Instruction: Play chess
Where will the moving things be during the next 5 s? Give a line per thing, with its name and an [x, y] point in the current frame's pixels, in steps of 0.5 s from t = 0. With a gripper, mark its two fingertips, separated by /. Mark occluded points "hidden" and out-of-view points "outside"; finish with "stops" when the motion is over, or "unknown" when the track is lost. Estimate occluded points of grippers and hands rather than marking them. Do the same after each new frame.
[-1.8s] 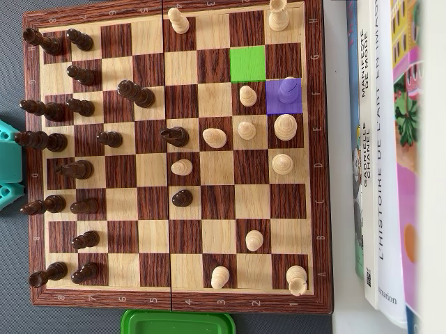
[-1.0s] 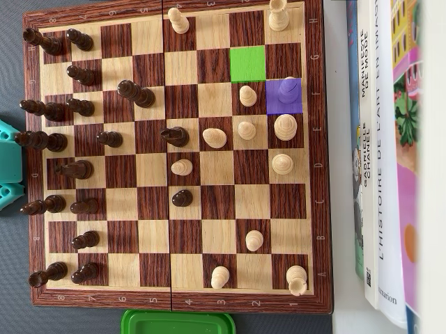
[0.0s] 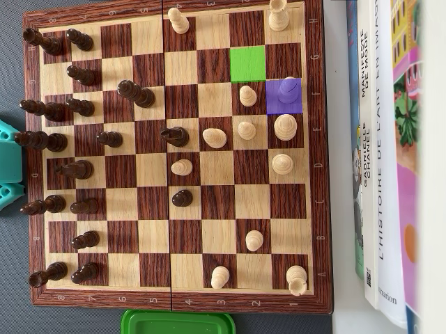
gripper: outside outside outside outside outside [106, 63]/[108, 98] [169, 94]/[174, 119] [204, 70]/[207, 93] [238, 64]/[240, 86] [278, 59]/[279, 81] [291, 63]/[292, 83]

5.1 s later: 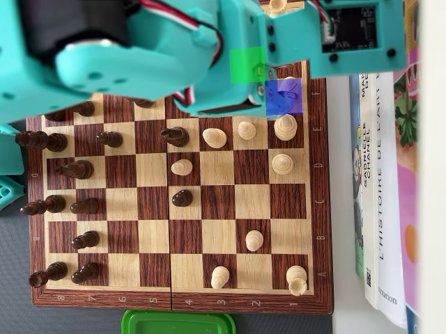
white bishop: [288, 90] [288, 90] [288, 90] [288, 90] [288, 90] [289, 90] [288, 89] [274, 70] [248, 53] [244, 49] [246, 50]
gripper: [290, 65]/[291, 85] [292, 67]/[293, 87] [295, 69]/[296, 88] [298, 71]/[299, 89] [298, 71]/[299, 89] [297, 72]/[297, 80] [297, 72]/[297, 78] [279, 55]/[280, 62] [245, 36]/[246, 43] [246, 35]/[246, 41] [249, 33]/[250, 39]

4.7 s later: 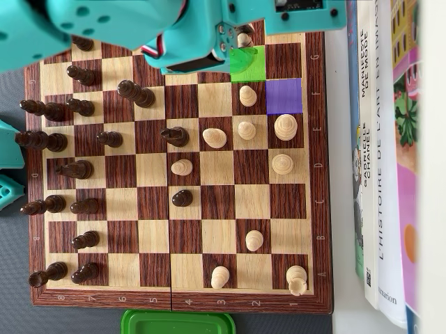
gripper: [249, 32]/[250, 39] [249, 33]/[250, 39] [249, 36]/[249, 42] [249, 37]/[250, 44] [249, 37]/[250, 47] [250, 37]/[251, 55] [253, 22]/[255, 42] [221, 22]/[222, 45] [177, 99]/[177, 123] [132, 159]/[131, 182] [128, 162]/[127, 185]

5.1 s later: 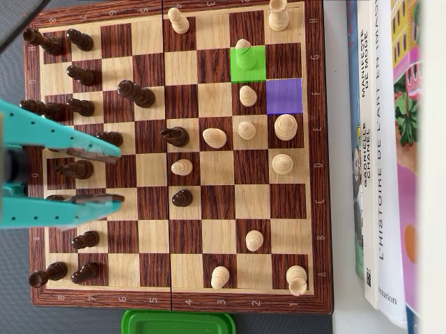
gripper: [130, 162]/[129, 185] [138, 148]/[138, 171] [147, 149]/[147, 171] [138, 146]/[138, 171] [69, 134]/[70, 167] outside outside outside outside stops

